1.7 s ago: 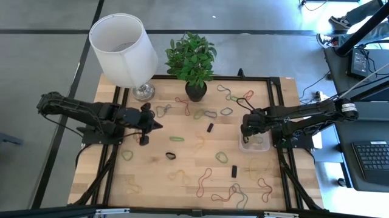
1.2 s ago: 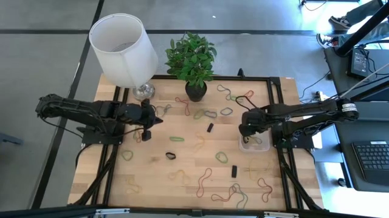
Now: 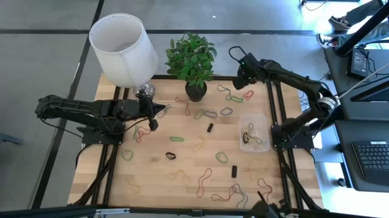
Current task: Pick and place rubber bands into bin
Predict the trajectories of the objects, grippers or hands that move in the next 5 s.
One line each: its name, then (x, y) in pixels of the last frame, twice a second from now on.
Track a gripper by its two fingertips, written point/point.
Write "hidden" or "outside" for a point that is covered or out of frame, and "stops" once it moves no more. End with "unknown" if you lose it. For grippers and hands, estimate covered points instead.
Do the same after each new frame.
red rubber band: (249, 95) (249, 95) (249, 95) (249, 95) (251, 95) (252, 95) (251, 99) (248, 104) (247, 116) (248, 130) (249, 134)
robot's left gripper: (166, 107)/(166, 107) (167, 109)/(167, 109) (167, 109)/(167, 109) (167, 109)/(167, 109) (167, 111)/(167, 111) (167, 111)/(167, 111) (167, 111)/(167, 111) (167, 111)/(167, 111) (167, 117)/(167, 117) stops
robot's right gripper: (244, 81)/(248, 79) (249, 85)/(253, 84) (246, 94)/(250, 94) (246, 97)/(250, 96) (248, 97)/(249, 97) (252, 90)/(252, 90) (251, 91)/(251, 91) (249, 94)/(249, 94) (246, 98)/(246, 98) (255, 123)/(255, 123) (256, 132)/(256, 132)

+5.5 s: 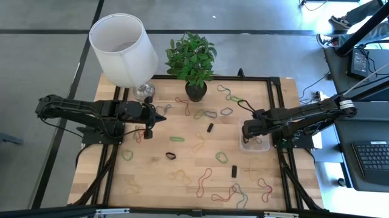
black rubber band: (171, 156) (171, 156) (171, 156) (171, 156) (171, 156) hidden hidden hidden hidden hidden (201, 128)
robot's left gripper: (166, 119)/(166, 119) (166, 119)/(166, 119) (167, 119)/(167, 119) (167, 120)/(167, 120) (168, 125)/(168, 125) (180, 140)/(180, 140) (182, 154)/(182, 154) (174, 156)/(174, 160) (170, 158)/(170, 161) (184, 148)/(184, 149) (198, 133)/(198, 133)
robot's right gripper: (255, 132)/(260, 131) (254, 133)/(259, 132) (252, 132)/(255, 131) (253, 130)/(254, 130) (253, 131)/(253, 131) (253, 135)/(253, 135) (253, 140)/(254, 140) (255, 140)/(255, 139) (255, 140)/(255, 139) (246, 136)/(246, 136) (219, 137)/(220, 131)

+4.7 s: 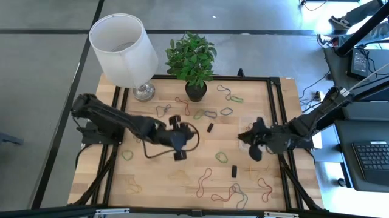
black rubber band: hidden (201, 128) (202, 125) (203, 123) (203, 122) (204, 122) (203, 121) (209, 120) (218, 121) (238, 125) (244, 133)
robot's left gripper: (191, 138)/(191, 138) (202, 131)/(202, 131) (203, 127)/(203, 127) (203, 124)/(203, 125) (203, 124)/(203, 124) (204, 124)/(204, 125) (204, 123)/(204, 125) (193, 114)/(193, 120) (184, 116)/(184, 120) (173, 125)/(173, 125) (167, 123)/(167, 123)
robot's right gripper: (237, 138)/(237, 136) (211, 136)/(213, 128) (205, 126)/(208, 118) (203, 126)/(205, 119) (203, 126)/(205, 118) (203, 123)/(204, 119) (204, 121)/(204, 121) (211, 123)/(211, 122) (222, 123)/(222, 122) (240, 125)/(240, 125) (251, 131)/(251, 131)

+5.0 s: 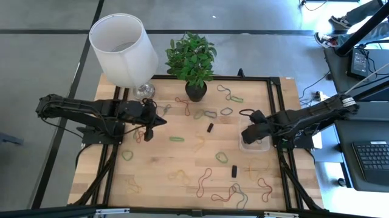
black rubber band: (244, 133) hidden hidden hidden hidden (258, 132) (258, 132) (258, 132) hidden hidden hidden
robot's left gripper: (167, 123)/(167, 123) (167, 122)/(167, 122) (167, 122)/(167, 123) (169, 132)/(169, 132) (177, 149)/(177, 150) (178, 160)/(178, 166) (178, 169)/(179, 174) (177, 170)/(177, 170) (186, 152)/(186, 152) (198, 134)/(198, 134) (199, 126)/(199, 126)
robot's right gripper: (251, 131)/(251, 131) (256, 136)/(258, 135) (257, 133)/(263, 130) (251, 134)/(255, 130) (252, 133)/(256, 129) (252, 133)/(255, 128) (252, 133)/(255, 128) (251, 133)/(254, 128) (233, 135)/(235, 129) (214, 141)/(215, 135) (203, 133)/(205, 126)

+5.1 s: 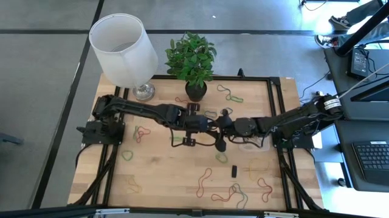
yellow rubber band: hidden hidden hidden hidden hidden hidden (205, 122) (206, 121) (208, 120) (210, 119) (222, 119)
robot's left gripper: (199, 125)/(199, 125) (194, 124)/(194, 126) (194, 125)/(193, 131) (193, 127)/(192, 133) (193, 132)/(193, 132) (201, 121)/(201, 121) (202, 121)/(202, 121) (204, 120)/(204, 120) (208, 119)/(208, 119) (210, 117)/(210, 117) (209, 111)/(210, 116)
robot's right gripper: (203, 131)/(204, 125) (211, 135)/(213, 130) (212, 137)/(215, 132) (212, 137)/(215, 132) (212, 137)/(215, 132) (208, 136)/(210, 131) (202, 128)/(205, 119) (204, 126)/(207, 117) (205, 123)/(208, 116) (208, 120)/(208, 120) (222, 116)/(222, 116)

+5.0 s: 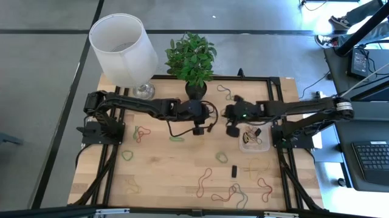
yellow rubber band: (222, 119) (255, 116) (252, 122) (249, 127) (249, 131) (249, 133) stops
robot's left gripper: (209, 111)/(210, 116) (209, 111)/(210, 115) (210, 111)/(211, 115) (210, 112)/(211, 117) (210, 114)/(211, 119) (210, 114)/(211, 119) (198, 111)/(199, 116) (158, 130)/(159, 134) (130, 145)/(131, 149) (126, 151)/(127, 155) (146, 154)/(146, 154)
robot's right gripper: (222, 116)/(222, 116) (256, 113)/(256, 113) (256, 124)/(256, 124) (245, 125)/(246, 124) (248, 126)/(250, 123) (250, 119)/(252, 117) (234, 111)/(235, 109) (225, 117)/(226, 114) (220, 120)/(221, 118) stops

